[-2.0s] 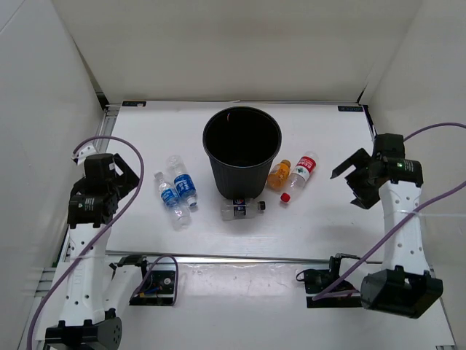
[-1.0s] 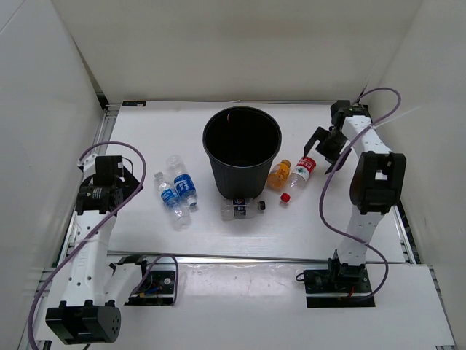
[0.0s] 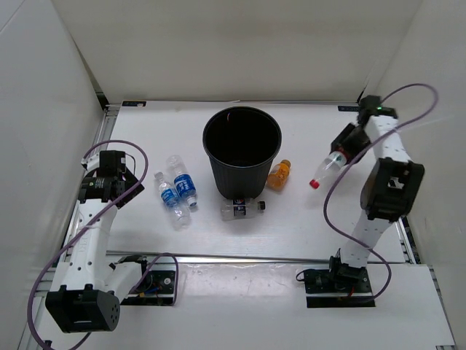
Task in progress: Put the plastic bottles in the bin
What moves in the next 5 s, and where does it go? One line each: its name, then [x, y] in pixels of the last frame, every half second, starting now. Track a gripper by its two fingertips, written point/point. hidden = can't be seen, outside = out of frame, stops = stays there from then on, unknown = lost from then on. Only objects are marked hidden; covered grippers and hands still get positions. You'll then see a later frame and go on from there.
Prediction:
clear bottle with red label and cap: [331, 165] [325, 99] [269, 93] [269, 90] [253, 121] [247, 152] [247, 155] stops
small orange bottle: [279, 175] [279, 175] [279, 175] [279, 175] [279, 175] [279, 175] [279, 175] [279, 175] [291, 174] [300, 117] [275, 115]
robot's left gripper: [111, 209]/[134, 192] [112, 200]/[135, 184] [111, 199]/[134, 184] [110, 197]/[133, 181] [111, 196]/[134, 180] [112, 195]/[135, 179] [113, 194]/[135, 178] [113, 200]/[135, 183] [113, 204]/[135, 187] [113, 204]/[135, 187] [116, 199]/[138, 182]
robot's right gripper: [332, 155]/[345, 164] [325, 78]/[334, 90] [261, 77]/[272, 84] [261, 77]/[272, 82] [246, 91]/[265, 95] [336, 79]/[351, 99] [290, 144]/[306, 161] [274, 162]/[291, 176] [280, 174]/[292, 184] [309, 97]/[321, 109] [232, 106]/[247, 114]

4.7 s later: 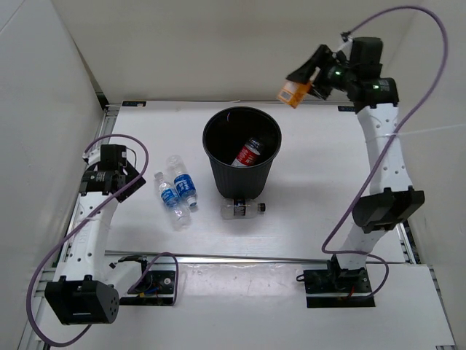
small orange bottle: [297, 89] [262, 131] [240, 157] hidden hidden hidden hidden hidden hidden hidden hidden
clear bottle with light blue label: [172, 201] [172, 201] [172, 200] [172, 200] [165, 183] [168, 134] [203, 95] [235, 141] [239, 147] stops
clear bottle with dark blue label: [183, 182] [183, 182] [184, 182] [189, 182] [194, 180] [194, 179] [187, 182] [181, 185] [183, 185] [183, 165] [177, 132]
robot's left gripper: [114, 203]/[136, 186] [119, 194]/[140, 177] [148, 187]/[165, 171] [160, 201]/[176, 185] [165, 204]/[175, 196] [142, 110]/[152, 99] [213, 98]/[228, 89] [200, 107]/[221, 97] [162, 173]/[179, 157] [181, 187]/[199, 175] [185, 184]/[196, 178]
robot's right gripper: [287, 78]/[299, 88] [234, 112]/[252, 121] [257, 106]/[276, 116] [274, 116]/[293, 129] [279, 116]/[297, 130] [278, 119]/[296, 132] [282, 125]/[300, 139] [285, 129]/[304, 143] [286, 129]/[305, 144] [290, 128]/[308, 144] [292, 128]/[310, 143]

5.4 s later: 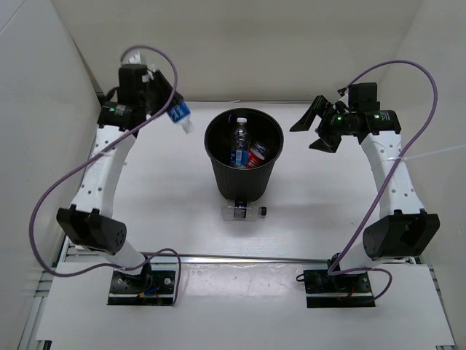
clear bottle with red label and cap: [254, 157] [254, 157] [253, 157] [250, 156] [250, 156] [250, 153] [249, 148] [250, 143] [250, 143] [250, 143] hidden
clear bottle with light blue label: [240, 147] [240, 147] [240, 147] [240, 148] [240, 148] [240, 145] [240, 140] [240, 135] stops
clear bottle with dark blue label: [173, 105] [226, 98] [246, 148] [253, 157] [253, 157] [252, 155] [252, 151] [255, 144] [255, 144] [255, 144] hidden
clear bottle with black cap: [243, 211] [243, 211] [243, 211] [243, 211] hidden hidden hidden hidden [231, 192] [167, 198] [152, 202]
black bin: [244, 153] [244, 153] [244, 153] [244, 153] [244, 153] [244, 151] [243, 146] [244, 142] stops
robot's left gripper: [170, 106]/[182, 98] [228, 102]/[244, 100] [219, 112]/[245, 114] [149, 144]/[179, 141] [125, 179]/[155, 170] [121, 195]/[149, 185] [125, 200]/[154, 191] [124, 204]/[152, 194] [123, 206]/[151, 195] [127, 206]/[155, 195] [140, 202]/[167, 199]
robot's right gripper: [292, 129]/[310, 145] [292, 134]/[309, 150] [296, 142]/[316, 155] [263, 181]/[283, 160] [242, 245]/[246, 216] [241, 233]/[246, 208] [242, 211]/[252, 189] [243, 205]/[253, 190] [245, 203]/[250, 197] [236, 212]/[247, 197] [218, 196]/[232, 176]

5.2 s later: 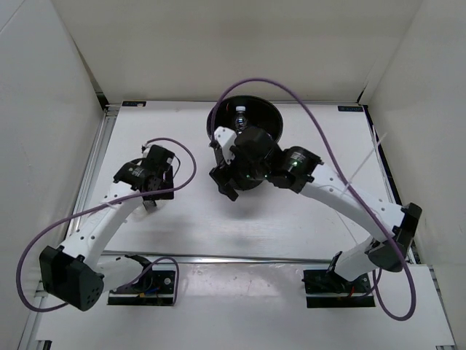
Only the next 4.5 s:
clear bottle with black cap: [150, 203] [150, 201] [150, 201] [149, 200] [148, 198] [144, 164] [159, 107] [217, 91] [245, 135] [250, 141]
robot's left gripper: [136, 195]/[162, 195] [149, 194]/[163, 173] [155, 207]/[150, 182] [151, 214]/[144, 191] [154, 212]/[147, 193] [146, 204]/[142, 191] [141, 98]/[144, 80] [225, 93]/[240, 86] [227, 111]/[253, 110] [164, 135]/[194, 129]
robot's right gripper: [220, 190]/[236, 169] [232, 163]/[254, 140] [243, 171]/[265, 148] [248, 174]/[270, 151] [252, 174]/[274, 151] [255, 175]/[277, 152] [281, 145]/[312, 131] [304, 129]/[338, 127] [314, 123]/[345, 132] [316, 136]/[332, 157]

